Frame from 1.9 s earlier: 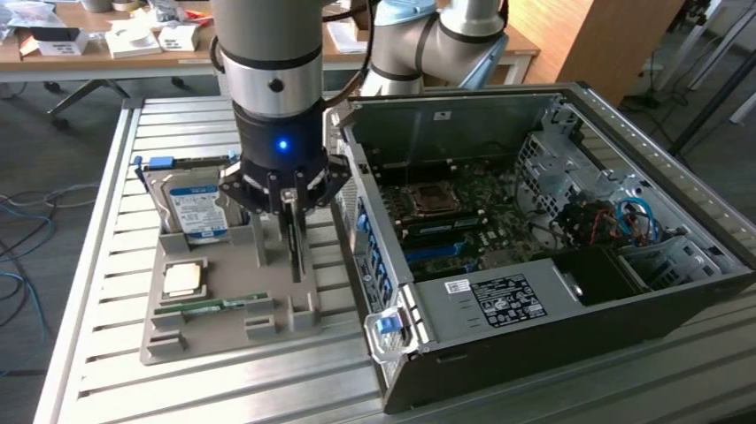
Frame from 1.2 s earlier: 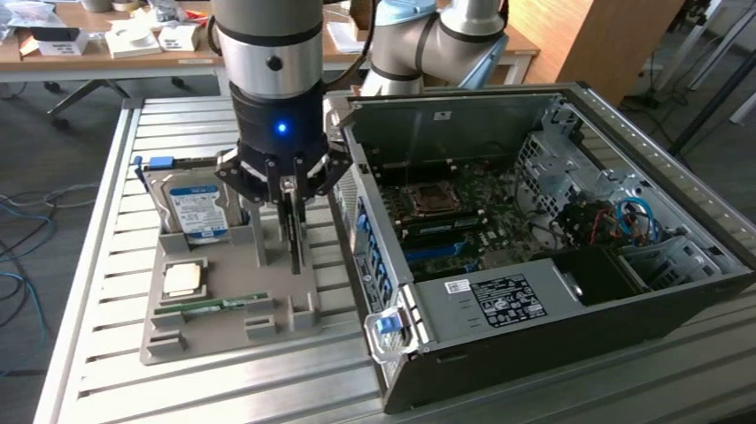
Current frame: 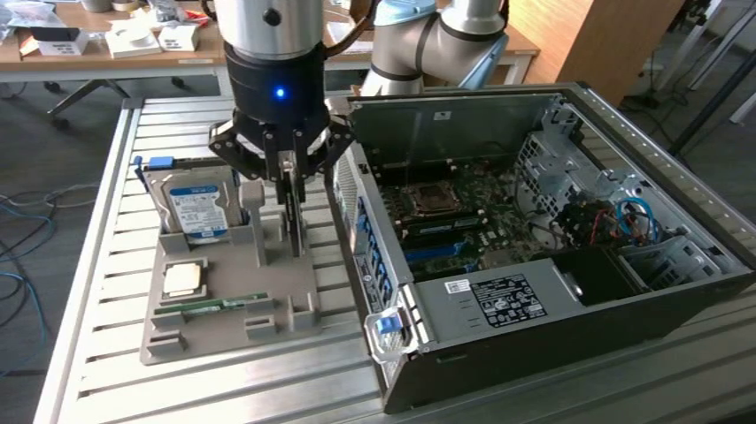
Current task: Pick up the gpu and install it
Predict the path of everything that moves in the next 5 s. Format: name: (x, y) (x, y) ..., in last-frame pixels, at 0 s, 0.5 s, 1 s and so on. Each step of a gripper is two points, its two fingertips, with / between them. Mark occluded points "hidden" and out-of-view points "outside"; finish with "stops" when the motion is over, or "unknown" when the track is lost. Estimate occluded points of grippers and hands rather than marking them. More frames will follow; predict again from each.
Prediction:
graphics card: (292, 208) (292, 200) (292, 193) (292, 186) (292, 179) (292, 172) (292, 167) (292, 160) (292, 154) (292, 148) (292, 143)
gripper: (300, 198)/(285, 199) (300, 191)/(284, 192) (300, 184)/(284, 186) (300, 177)/(283, 179) (299, 170)/(283, 172) (299, 163)/(283, 165) (299, 157)/(282, 158) (299, 151)/(282, 153) (299, 146)/(282, 147) (299, 140)/(281, 141) (299, 134)/(281, 136)

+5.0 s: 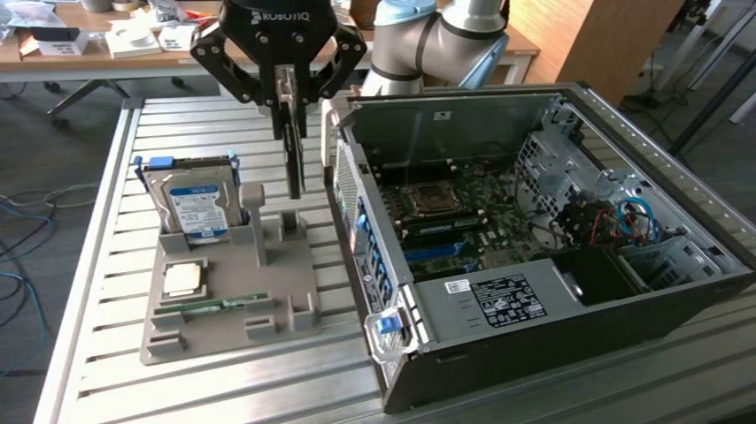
graphics card: (292, 143) (292, 139) (293, 136) (297, 136) (308, 135) (322, 134) (337, 133) (359, 131) (381, 129) (403, 127) (423, 125)
gripper: (299, 134)/(281, 136) (299, 130)/(282, 132) (300, 129)/(282, 130) (302, 129)/(284, 130) (311, 128)/(293, 129) (324, 127)/(306, 128) (340, 126)/(322, 127) (360, 124)/(343, 125) (382, 122)/(366, 123) (404, 120)/(388, 121) (424, 118)/(409, 119)

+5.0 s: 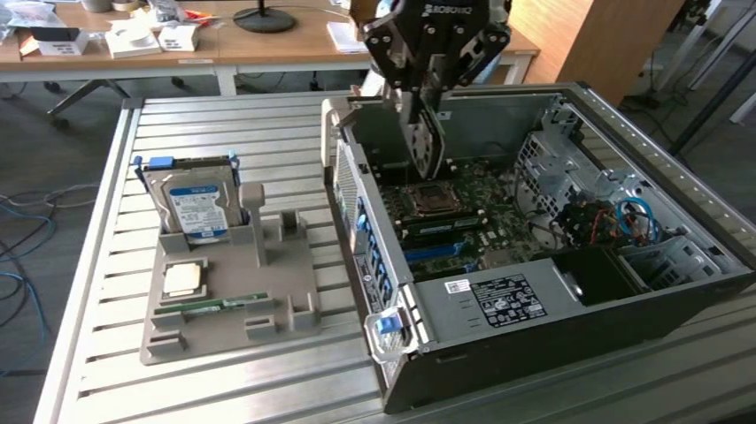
graphics card: (423, 125) (443, 123) (462, 120) (480, 118) (496, 116) (505, 115) (511, 114) (515, 114) stops
gripper: (424, 118)/(409, 119) (444, 116)/(429, 117) (464, 114)/(449, 115) (483, 112)/(468, 113) (501, 111)/(487, 112) (514, 110)/(501, 110) (517, 109)/(503, 110) (521, 109)/(508, 110) (528, 108)/(515, 109) stops

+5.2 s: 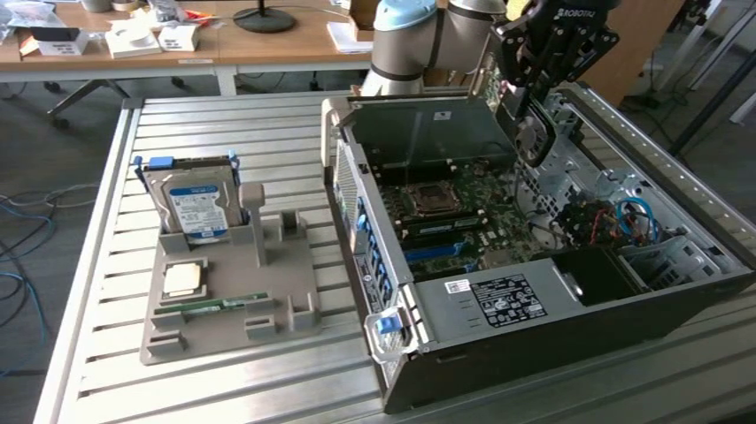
graphics card: (520, 113) (517, 113) (515, 112) (512, 112) (510, 112) (506, 112) (504, 112) (501, 113) (498, 114) stops

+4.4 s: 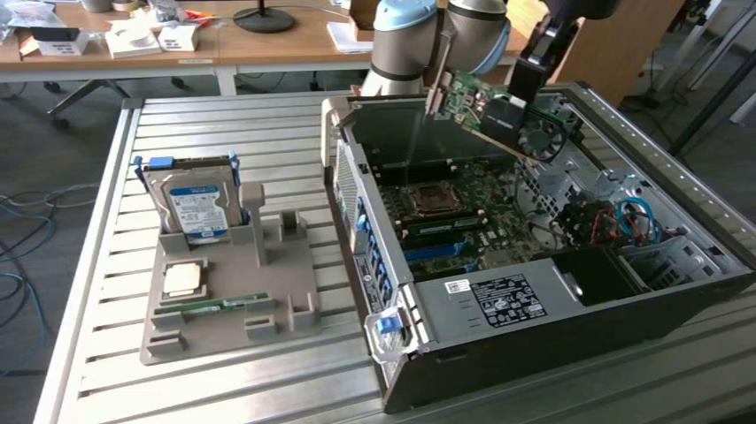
graphics card: (496, 114) (495, 116) (493, 118) (492, 119) (490, 121) (490, 123) (490, 125) stops

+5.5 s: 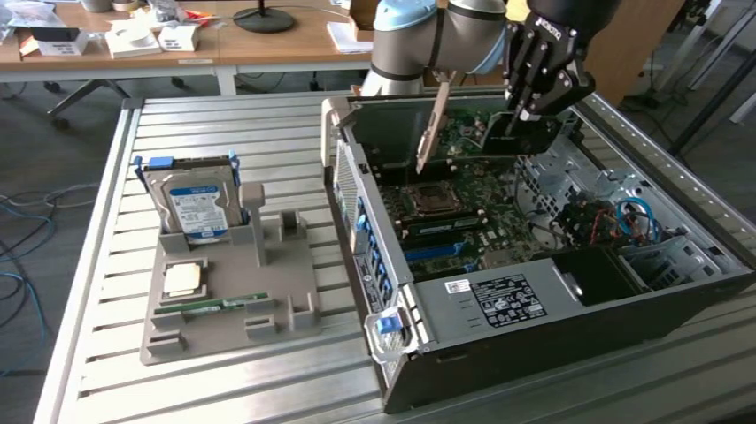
graphics card: (490, 131) (493, 132) (494, 132) (495, 133) (492, 139) (489, 145) (486, 151) (484, 157) (480, 164) (477, 169) (475, 173)
gripper: (508, 122)/(515, 131) (509, 122)/(516, 131) (512, 123)/(519, 132) (512, 123)/(518, 132) (509, 129)/(515, 138) (506, 136)/(512, 145) (503, 142)/(509, 151) (501, 148)/(506, 157) (498, 154)/(504, 163) (496, 159)/(501, 168) (494, 165)/(499, 174)

